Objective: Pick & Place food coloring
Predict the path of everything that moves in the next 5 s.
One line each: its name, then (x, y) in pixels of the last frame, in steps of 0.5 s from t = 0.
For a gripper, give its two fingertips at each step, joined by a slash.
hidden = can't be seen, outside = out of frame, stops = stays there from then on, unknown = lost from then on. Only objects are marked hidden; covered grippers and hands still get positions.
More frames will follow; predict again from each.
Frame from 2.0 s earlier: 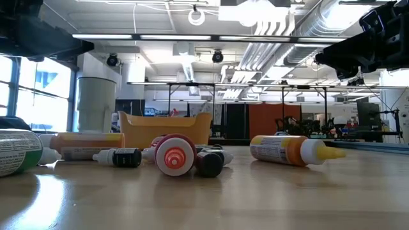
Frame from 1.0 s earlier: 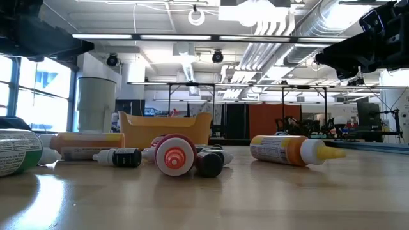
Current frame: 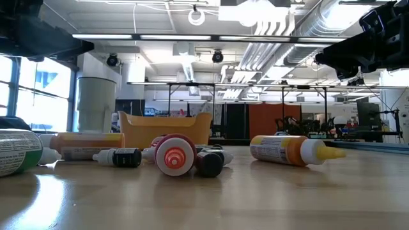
robot's left gripper: (92, 45)/(80, 42) (92, 45)/(80, 42) (92, 45)/(80, 42) (92, 31)/(81, 28) outside (87, 2)/outside (98, 23)/(97, 13) (96, 8)/outside (96, 10)/outside (107, 4)/outside (114, 14)/(113, 11)
robot's right gripper: (323, 52)/(316, 56) (323, 52)/(316, 56) (323, 52)/(316, 56) (323, 52)/(316, 56) (323, 52)/(316, 56) (323, 52)/(316, 56) (323, 52)/(316, 56) (322, 48)/(316, 52) (322, 13)/(320, 17) (314, 1)/(310, 7) (247, 51)/(246, 55)

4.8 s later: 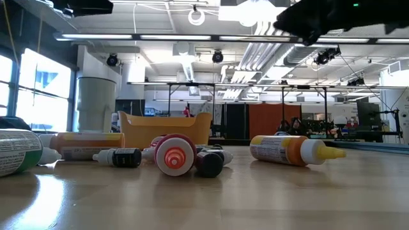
robot's left gripper: (113, 9)/(114, 5) (112, 21)/(110, 16) stops
robot's right gripper: (270, 23)/(268, 28) (224, 72)/(223, 72) (194, 75)/(188, 77) (167, 77)/(156, 73) (171, 136)/(155, 128) (171, 146)/(153, 137) (170, 156)/(150, 146) (172, 162)/(160, 155) (176, 162)/(160, 152) (183, 164)/(165, 153) (188, 162)/(172, 153)

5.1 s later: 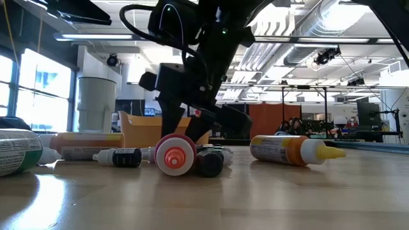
red food coloring bottle: hidden (171, 122) (166, 114) (159, 105) (153, 95) (148, 111) (158, 123) hidden hidden hidden hidden
robot's right gripper: (187, 163)/(172, 155) (174, 145)/(163, 136) (151, 54)/(149, 50) (161, 84)/(161, 85) (150, 76)/(150, 78) (138, 95)/(141, 96) (140, 99)/(142, 100) (165, 110)/(165, 106) (178, 124)/(176, 120) (176, 126)/(174, 124) (182, 128)/(180, 124)

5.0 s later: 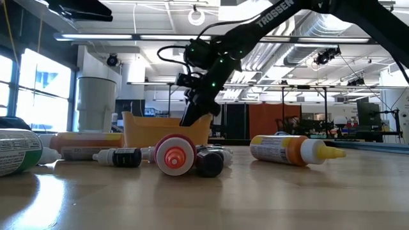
red food coloring bottle: hidden hidden hidden hidden hidden (173, 127) (177, 81) (182, 58) stops
robot's left gripper: (114, 18)/(113, 13) (137, 59)/(142, 57) (160, 110)/(166, 109) (164, 137)/(169, 139) (169, 142)/(174, 144) (179, 138)/(182, 138) (183, 85)/(186, 82) (192, 59)/(193, 55) (190, 57)/(192, 53) (192, 53)/(192, 49) (192, 53)/(192, 49)
robot's right gripper: (182, 128)/(180, 124) (185, 83)/(183, 80) (207, 77)/(207, 77) (223, 88)/(223, 88) (244, 21)/(244, 21) (242, 7)/(242, 7) (245, 37)/(245, 37) (225, 23)/(225, 23) (208, 37)/(209, 38) (182, 36)/(185, 40) (181, 35)/(184, 39)

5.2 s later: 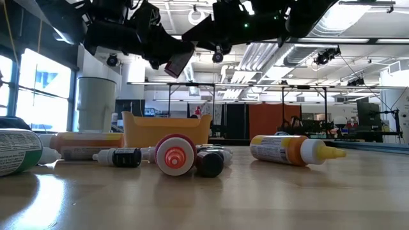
red food coloring bottle: (181, 57) (181, 59) (181, 59) (185, 70) (189, 84) (193, 98) (194, 112) (194, 118) stops
robot's left gripper: (192, 54)/(192, 50) (192, 54)/(192, 50) (192, 54)/(192, 50) (191, 57)/(192, 53) (187, 61)/(192, 56) (193, 50)/(198, 45) (172, 46)/(176, 40) (170, 43)/(174, 37) (170, 43)/(174, 36) (167, 48)/(170, 42) (120, 73)/(110, 52)
robot's right gripper: (182, 38)/(184, 41) (183, 44)/(187, 47) (185, 47)/(188, 48) (185, 48)/(188, 49) (192, 68)/(195, 69) (186, 87)/(189, 87) (187, 105)/(190, 104) (188, 108)/(192, 107) (188, 117)/(192, 114) (185, 74)/(190, 73) (180, 41)/(183, 42)

